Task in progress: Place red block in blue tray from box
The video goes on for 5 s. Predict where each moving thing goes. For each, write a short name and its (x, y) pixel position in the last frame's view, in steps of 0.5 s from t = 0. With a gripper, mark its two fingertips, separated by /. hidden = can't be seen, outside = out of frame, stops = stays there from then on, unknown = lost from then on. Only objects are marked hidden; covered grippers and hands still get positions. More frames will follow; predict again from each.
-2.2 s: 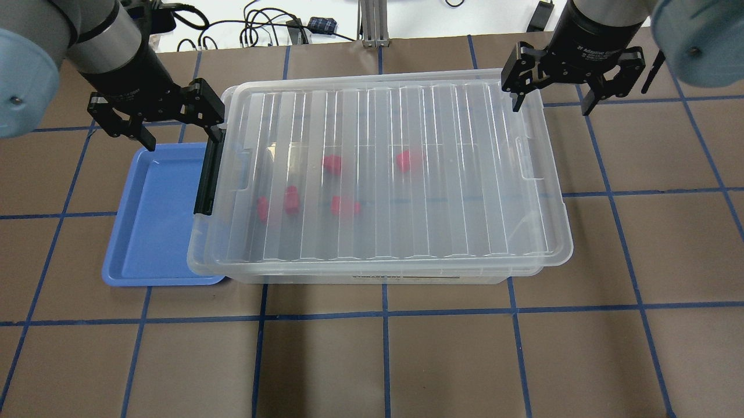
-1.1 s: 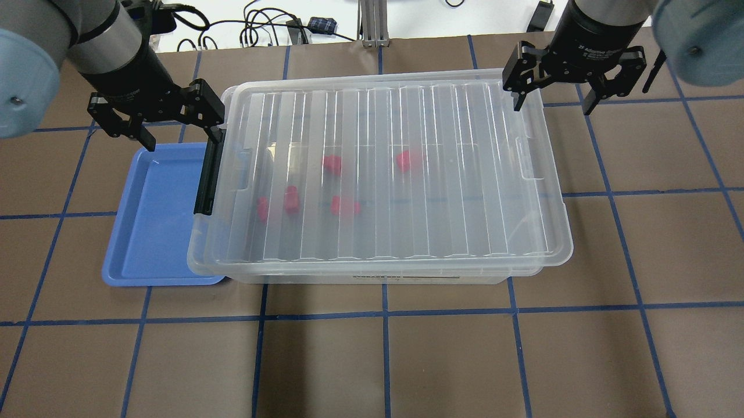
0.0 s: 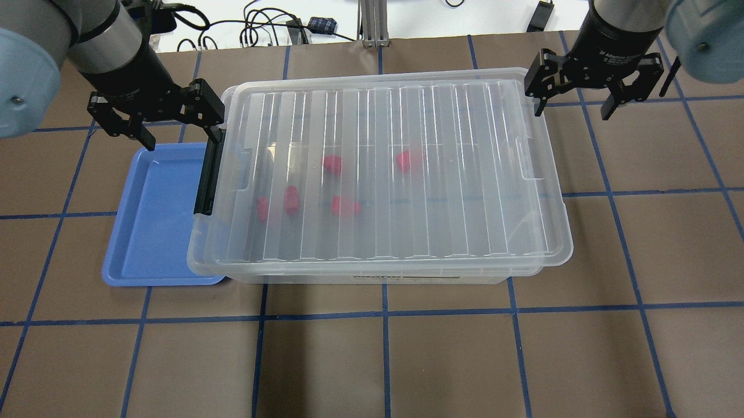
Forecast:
clear plastic box lid: (384, 171) (384, 171) (384, 171) (384, 171) (394, 170) (417, 170) (453, 171) (488, 172) (514, 174) (533, 175) (534, 175)
robot's left gripper: (156, 146)/(215, 139) (156, 146)/(215, 139) (157, 146)/(215, 139) (156, 144)/(215, 136) (156, 144)/(214, 136) (156, 144)/(215, 136) (156, 144)/(215, 136) (158, 144)/(216, 137) (161, 140)/(218, 133) (181, 149)/(236, 143) (221, 164)/(270, 159)
robot's right gripper: (540, 111)/(601, 114) (551, 131)/(606, 134) (543, 148)/(595, 149) (541, 152)/(592, 151) (548, 152)/(598, 150) (577, 151)/(627, 148) (608, 153)/(658, 147) (644, 155)/(694, 147) (675, 158)/(726, 152) (693, 162)/outside (698, 156)/outside

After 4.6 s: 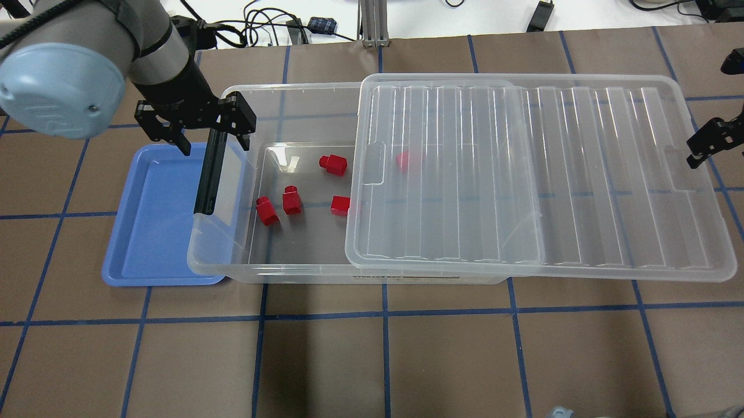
red block: (292, 200) (292, 200) (292, 200) (292, 200) (292, 200) (292, 200) (292, 200) (292, 200) (292, 200) (290, 198) (280, 183)
robot's left gripper: (191, 151)/(245, 146) (228, 170)/(274, 166) (246, 188)/(283, 185) (257, 195)/(292, 191) (262, 199)/(295, 195) (275, 199)/(307, 196) (278, 202)/(309, 199) (279, 203)/(309, 201) (282, 206)/(309, 204) (289, 207)/(302, 206) (279, 192)/(292, 191)
robot's right gripper: (694, 162)/outside (701, 150)/outside (716, 131)/outside (721, 116)/outside (673, 88)/(741, 86) (574, 90)/(642, 91) (537, 93)/(603, 98) (532, 95)/(598, 100) (528, 91)/(592, 97) (521, 89)/(584, 92) (520, 89)/(583, 91)

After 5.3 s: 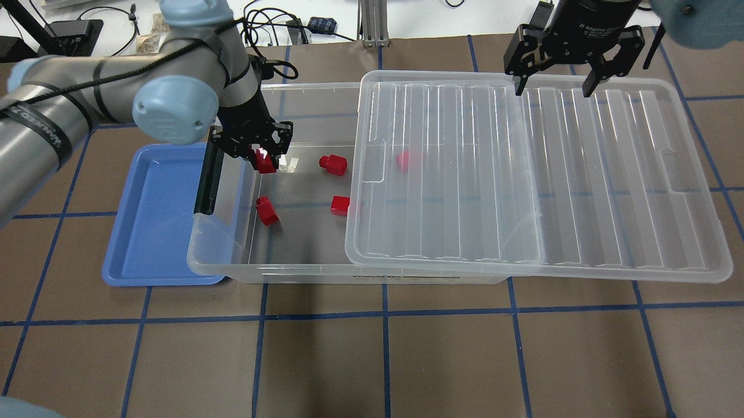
red block: (264, 160) (211, 127) (140, 140) (136, 161) (152, 181) (168, 201) (173, 208) stops
robot's left gripper: (261, 168)/(275, 167) (212, 132)/(227, 130) (132, 146)/(146, 143) (128, 172)/(140, 170) (152, 194)/(163, 192) (160, 207)/(174, 205) (130, 183)/(169, 178) (83, 138)/(131, 131) (91, 111)/(148, 105) (136, 116)/(194, 111) (163, 140)/(222, 137)

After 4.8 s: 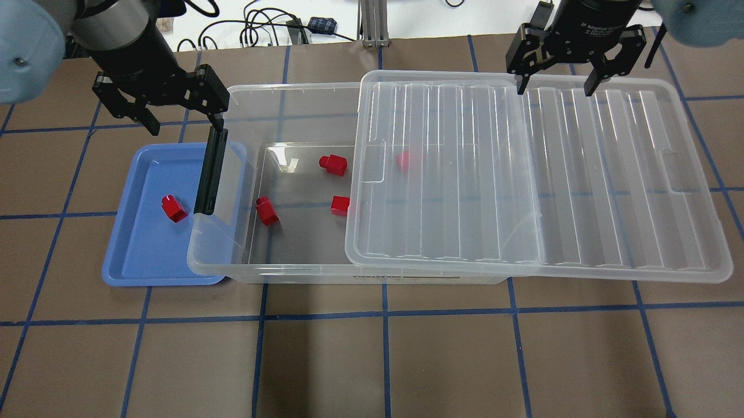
robot's left gripper: (159, 130)/(218, 126) (163, 144)/(222, 141) (161, 146)/(220, 142) (161, 146)/(219, 142) (160, 146)/(219, 142) (160, 146)/(219, 142) (160, 146)/(218, 143) (161, 146)/(219, 142) (162, 145)/(220, 142) (161, 145)/(219, 141) (155, 142)/(213, 138)
robot's right gripper: (522, 89)/(584, 90) (559, 82)/(622, 84) (677, 88)/(741, 88) (741, 141)/outside (736, 176)/outside (719, 181)/outside (714, 185)/outside (713, 186)/outside (712, 184)/outside (710, 183)/outside (704, 181)/outside

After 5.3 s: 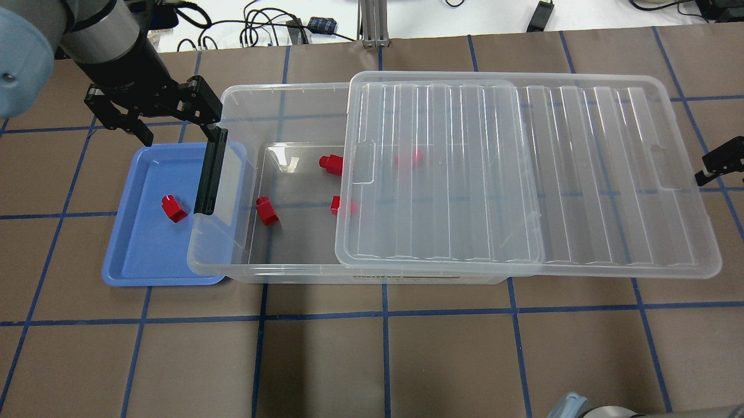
clear plastic box lid: (521, 174) (517, 173) (510, 173) (500, 172) (484, 171) (464, 170) (447, 170) (426, 170) (408, 171) (397, 171) (394, 171)
robot's right gripper: (698, 179)/outside (693, 177)/(740, 181) (684, 174)/(731, 178) (674, 172)/(721, 177) (659, 170)/(707, 175) (641, 167)/(689, 174) (623, 167)/(672, 174) (597, 169)/(646, 178) (579, 171)/(628, 180) (565, 169)/(614, 179) (559, 168)/(609, 178)

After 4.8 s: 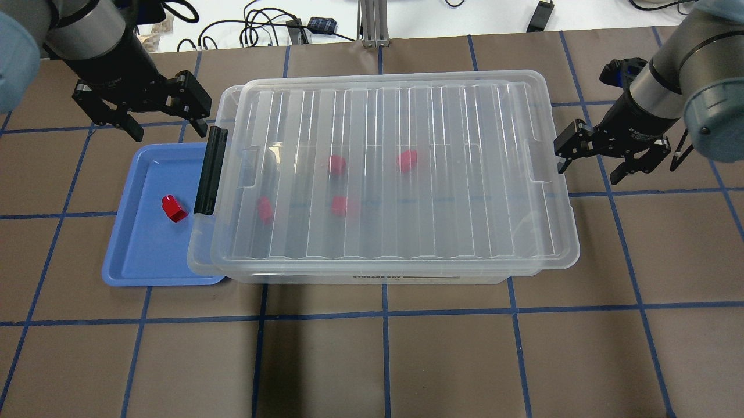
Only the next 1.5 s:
robot's right gripper: (561, 169)/(611, 179) (561, 164)/(612, 174) (589, 133)/(649, 142) (539, 120)/(602, 125)

